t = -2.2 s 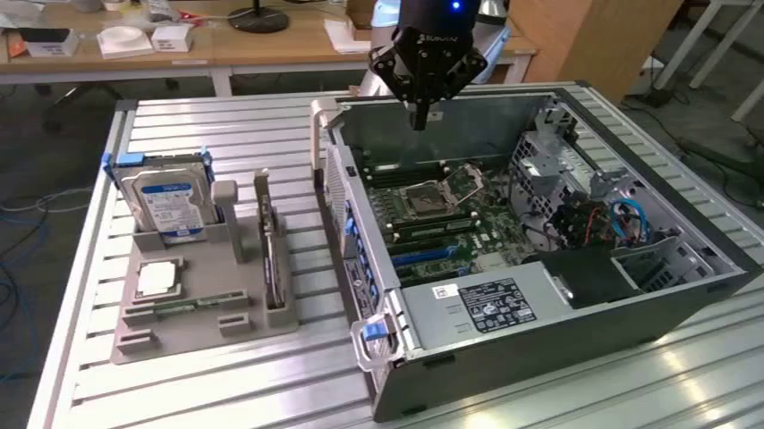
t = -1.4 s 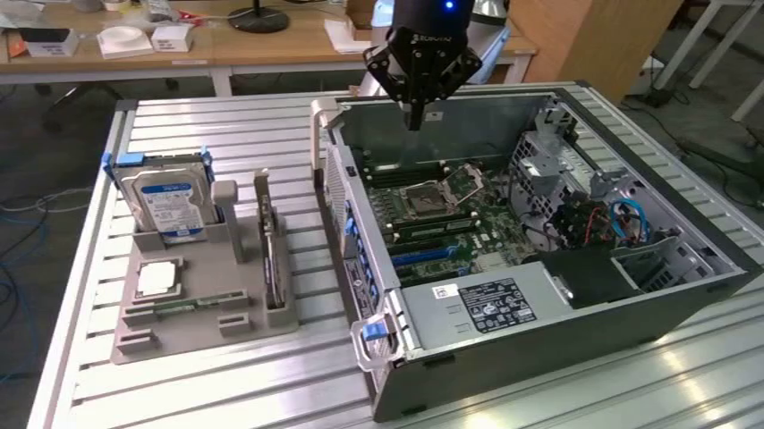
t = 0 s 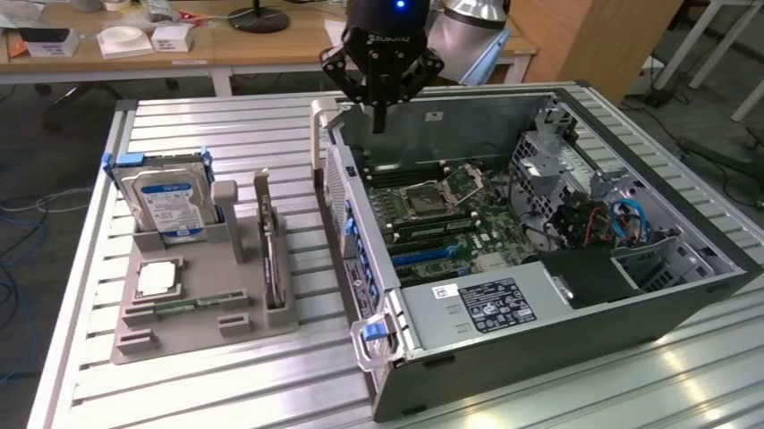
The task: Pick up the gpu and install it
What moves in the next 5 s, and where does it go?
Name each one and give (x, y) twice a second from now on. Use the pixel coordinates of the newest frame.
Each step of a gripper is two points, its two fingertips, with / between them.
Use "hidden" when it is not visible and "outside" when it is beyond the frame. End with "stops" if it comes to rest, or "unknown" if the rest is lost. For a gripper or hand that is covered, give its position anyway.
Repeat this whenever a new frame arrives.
gripper: (374, 131)/(374, 131) (355, 132)/(355, 132) (336, 134)/(335, 134) (316, 136)/(316, 136) (296, 138)/(296, 138) (275, 140)/(275, 140) (253, 142)/(253, 142) (239, 143)/(239, 143) stops

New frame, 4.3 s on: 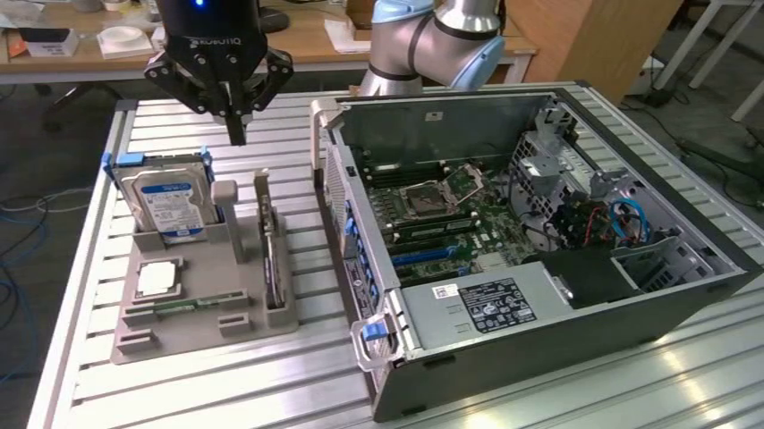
gripper: (239, 143)/(239, 143) (239, 143)/(239, 143) (243, 143)/(235, 144) (252, 143)/(226, 144) (256, 142)/(220, 146) (255, 148)/(218, 152) (257, 159)/(220, 163) (258, 167)/(221, 172) (259, 173)/(222, 178) (260, 179)/(224, 184) (260, 185)/(225, 190)

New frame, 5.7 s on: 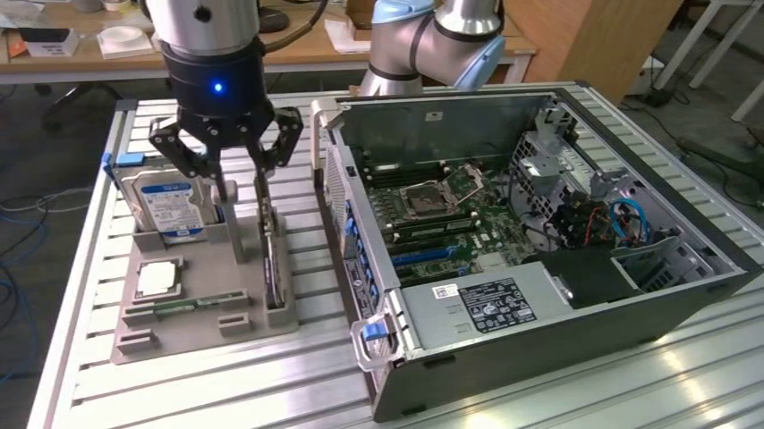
gripper: (262, 194)/(227, 199) (263, 201)/(228, 206) (264, 207)/(230, 212) (265, 213)/(231, 219) (266, 217)/(232, 222) (270, 220)/(236, 225) (271, 228)/(238, 233) (275, 235)/(242, 240) (281, 238)/(249, 243) (282, 242)/(250, 247) (283, 246)/(251, 252)

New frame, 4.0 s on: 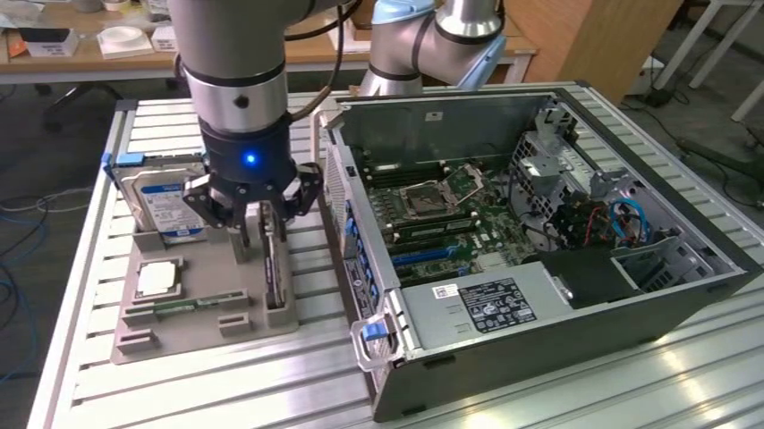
gripper: (281, 238)/(249, 243) (282, 242)/(250, 247) (283, 246)/(251, 252) (284, 251)/(252, 255) (284, 253)/(253, 258) (284, 257)/(254, 262) stops

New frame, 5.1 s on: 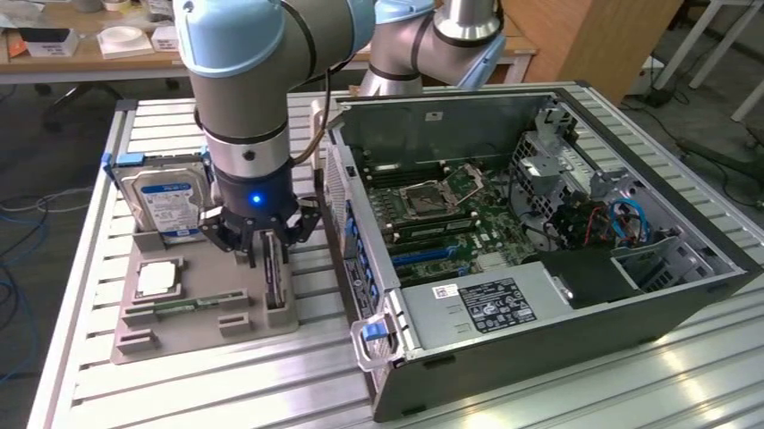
graphics card: (270, 245) (270, 245) (270, 245) (269, 245) (269, 245) (269, 244) (268, 241) (266, 232) (265, 223) (263, 214) (264, 206)
gripper: (284, 260)/(255, 264) (284, 260)/(255, 264) (282, 261)/(258, 264) (277, 262)/(263, 264) (277, 262)/(264, 264) (277, 262)/(264, 264) (276, 256)/(262, 258) (274, 245)/(260, 247) (273, 234)/(258, 236) (271, 224)/(257, 226) (271, 215)/(256, 216)

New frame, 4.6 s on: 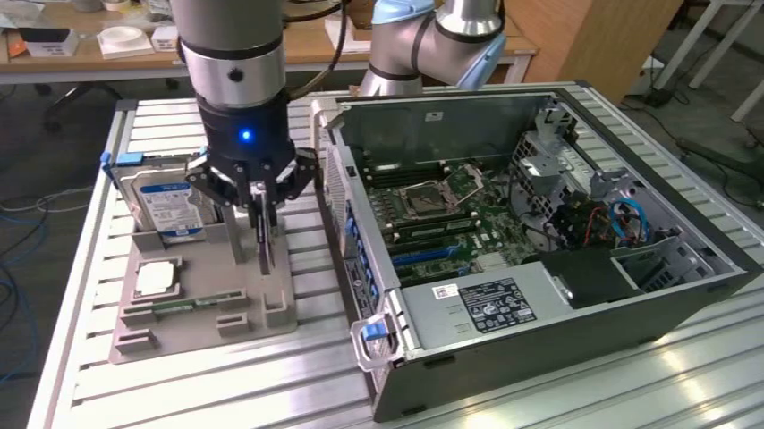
graphics card: (263, 212) (264, 205) (265, 198) (266, 191) (265, 186) (264, 181) (263, 171) (262, 156) (262, 146) stops
gripper: (272, 223)/(257, 224) (271, 212)/(255, 214) (271, 203)/(256, 204) (275, 200)/(260, 201) (275, 198)/(260, 199) (275, 193)/(259, 195) (273, 182)/(257, 183) (272, 168)/(255, 169) (272, 158)/(255, 159) stops

